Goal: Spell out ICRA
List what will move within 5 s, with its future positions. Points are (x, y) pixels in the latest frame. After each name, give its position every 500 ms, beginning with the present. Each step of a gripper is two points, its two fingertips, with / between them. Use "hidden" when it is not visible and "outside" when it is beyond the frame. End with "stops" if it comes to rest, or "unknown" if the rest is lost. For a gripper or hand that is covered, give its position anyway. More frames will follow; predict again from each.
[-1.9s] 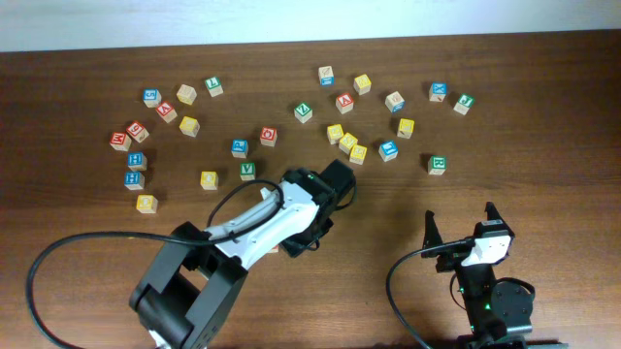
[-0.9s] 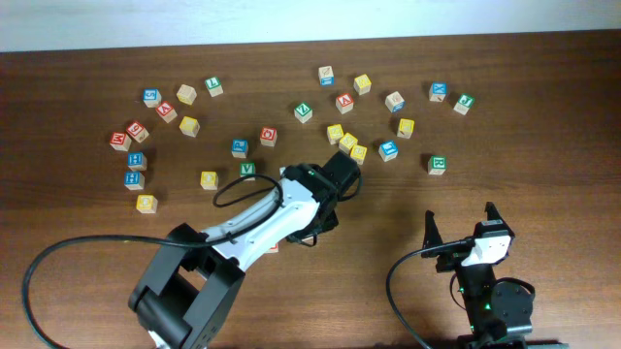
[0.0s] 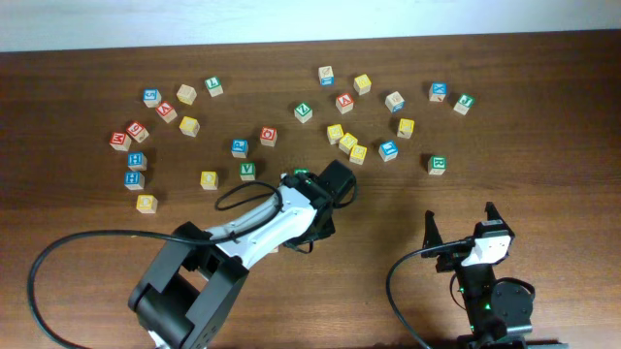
robot's left gripper: (295, 234)/(313, 230) (300, 233)/(309, 232) (288, 246)/(297, 246) (286, 243)/(296, 243) (285, 243)/(295, 243) (284, 244)/(300, 244) (253, 194)/(285, 187) (186, 168)/(234, 147) (180, 116)/(234, 112) (190, 141)/(232, 138) (202, 158)/(248, 151)

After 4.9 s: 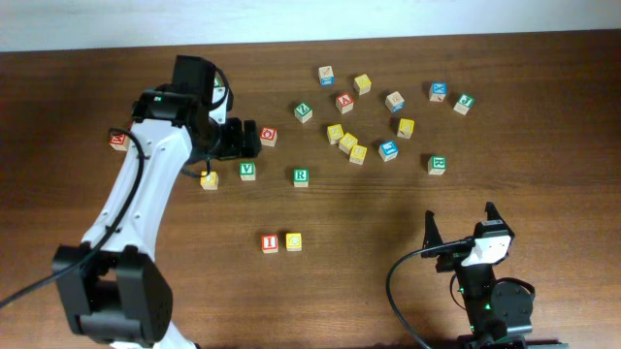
robot's left gripper: (210, 150)/(256, 145) (150, 174)/(195, 153) (249, 166)/(295, 161) (282, 175)/(310, 171) (288, 176)/(305, 174) (295, 177)/(306, 177) (291, 179)/(302, 178) (317, 237)/(328, 238) (306, 236)/(317, 236) (308, 239)/(319, 239) (307, 240)/(321, 239)

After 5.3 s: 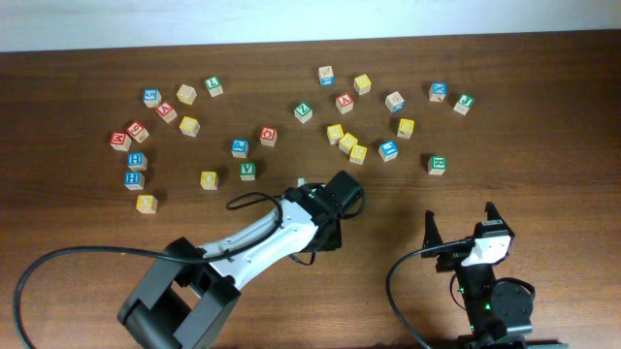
robot's left gripper: (306, 240)/(323, 239) (292, 188)/(312, 186) (171, 169)/(216, 147) (168, 182)/(211, 159) (201, 189)/(244, 170) (263, 173)/(307, 166) (169, 177)/(214, 154) (135, 211)/(179, 181) stops
robot's right gripper: (428, 213)/(478, 206) (428, 213)/(478, 206) (428, 213)/(478, 206) (428, 213)/(478, 206) (428, 213)/(478, 206) (428, 213)/(478, 206) (428, 213)/(478, 206) (428, 213)/(478, 206) (428, 212)/(478, 206) (414, 217)/(442, 213) (415, 234)/(442, 202)

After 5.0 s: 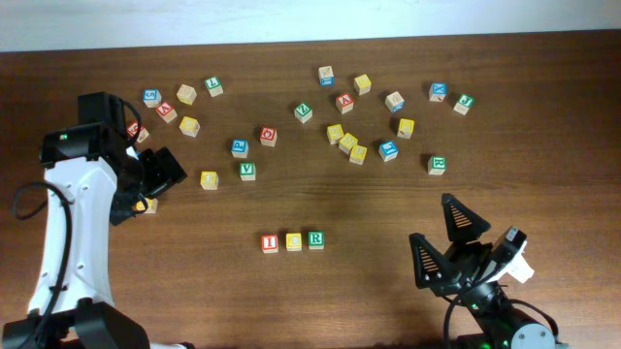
red A block: (344, 103) (344, 103) (344, 103) (344, 103) (344, 103) hidden hidden hidden (376, 157) (352, 213) (340, 231)
robot's right gripper: (414, 234)/(440, 202) (406, 234)/(431, 206) (403, 225)/(445, 207) (409, 128)/(458, 108) (332, 55)/(372, 46) (329, 103)/(355, 92) (333, 107)/(344, 103) (339, 93)/(349, 90) (375, 145)/(383, 144) (341, 218)/(351, 217) (332, 229)/(346, 226)

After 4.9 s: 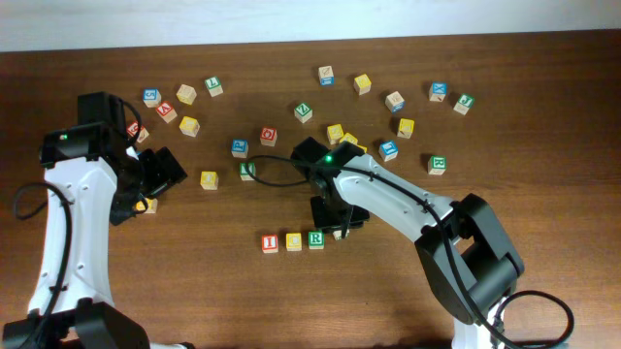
robot's right gripper: (332, 229)/(345, 226) (326, 222)/(344, 218) (330, 228)/(338, 226) (301, 143)/(309, 141) (318, 176)/(330, 173) (313, 154)/(324, 150) (323, 164)/(323, 164) (333, 182)/(333, 182) (314, 183)/(331, 155) (327, 171)/(337, 153) (323, 171)/(330, 159)

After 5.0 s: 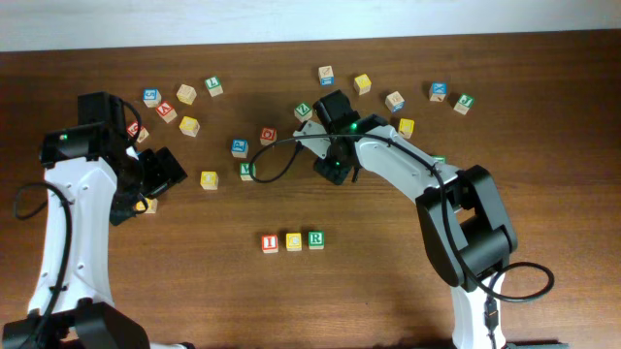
robot's right gripper: (323, 171)/(330, 159) (319, 176)/(337, 160) (320, 169)/(329, 159) (330, 161)/(338, 156) (376, 187)/(385, 184) (342, 232)/(351, 231) (332, 238)/(342, 237) (332, 240)/(346, 238) (331, 239)/(346, 238) (332, 223)/(350, 221) (396, 240)/(445, 237)

